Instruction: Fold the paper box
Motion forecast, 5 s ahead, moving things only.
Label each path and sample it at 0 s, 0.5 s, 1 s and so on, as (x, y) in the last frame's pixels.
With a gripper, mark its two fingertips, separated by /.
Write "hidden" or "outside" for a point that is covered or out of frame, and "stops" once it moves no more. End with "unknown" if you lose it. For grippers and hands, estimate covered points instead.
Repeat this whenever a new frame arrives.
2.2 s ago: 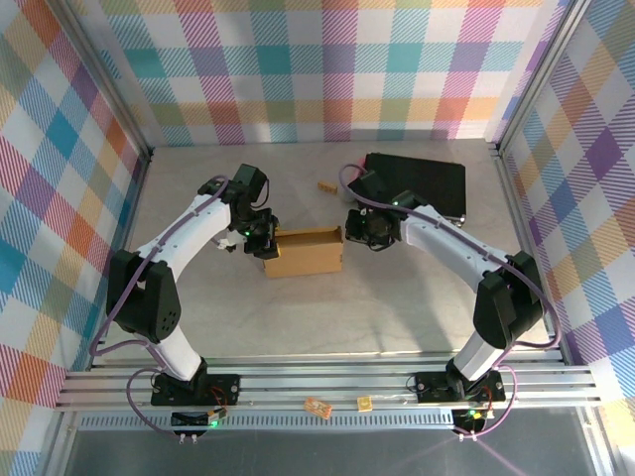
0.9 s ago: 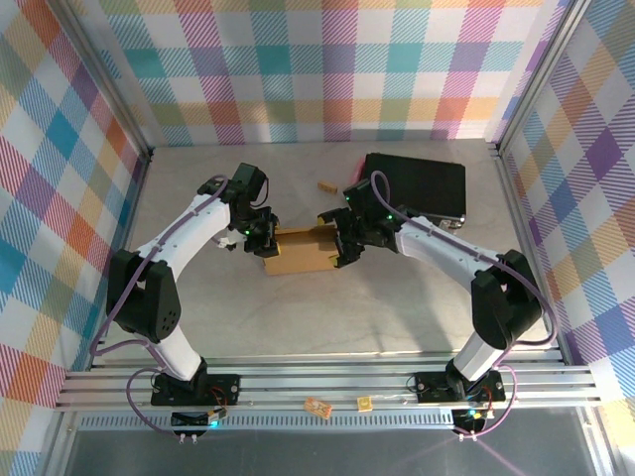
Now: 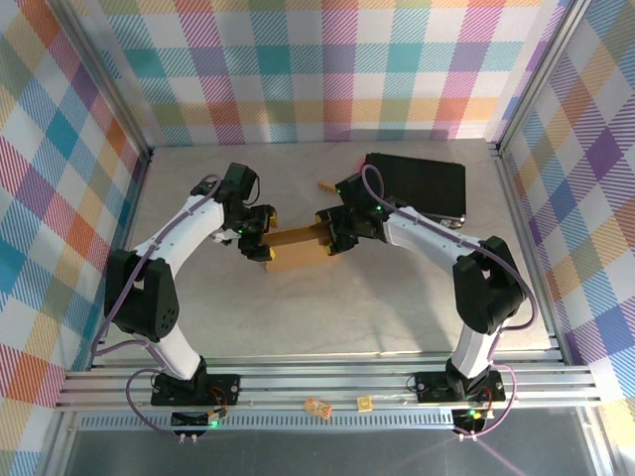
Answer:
robot's left gripper: (272, 254)/(274, 228) (232, 237)/(245, 222) (245, 243)/(265, 242) (245, 243)/(260, 243) (254, 244)/(259, 244) (252, 237)/(264, 237) (256, 237)/(259, 237) (260, 235)/(261, 235) stops

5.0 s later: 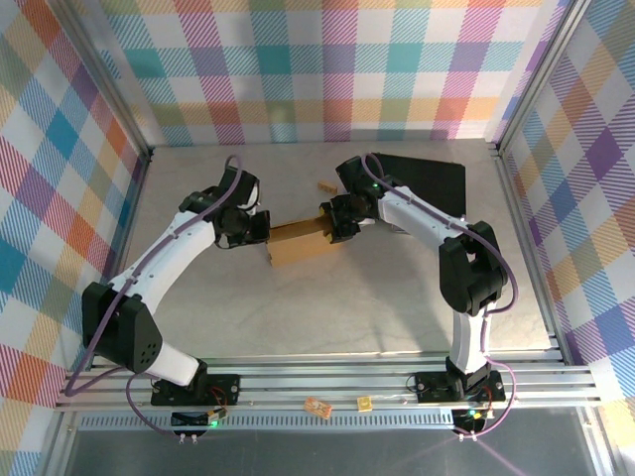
robot's left gripper: (264, 237)/(265, 237) (263, 242)/(264, 242) (263, 240)/(263, 240) (263, 240)/(264, 240) (263, 239)/(264, 239) (263, 239)/(263, 239) (262, 239)/(264, 239) (250, 242)/(268, 238) (257, 235)/(266, 229) (265, 236)/(266, 235) (253, 256)/(263, 250)
robot's right gripper: (322, 220)/(327, 237) (319, 215)/(327, 237) (331, 200)/(344, 228) (343, 212)/(352, 230) (343, 212)/(353, 231) (339, 215)/(349, 231) (340, 219)/(346, 228) (341, 221)/(346, 229) (341, 221)/(346, 229) (341, 221)/(346, 229) (353, 247)/(359, 254)

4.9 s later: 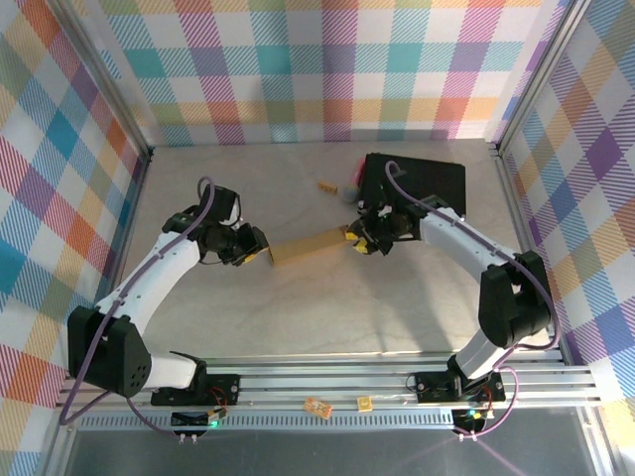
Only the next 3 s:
brown cardboard box: (309, 246) (314, 259) (319, 273) stops
robot's left gripper: (254, 254)/(264, 247) (251, 257)/(263, 248) (180, 252)/(212, 228) (180, 259)/(216, 250) (194, 238)/(227, 232) stops
robot's right gripper: (349, 237)/(354, 244) (364, 250)/(384, 266) (428, 242)/(466, 253) (406, 248)/(441, 244) (396, 238)/(427, 227) (418, 231)/(450, 229) (418, 229)/(450, 228)

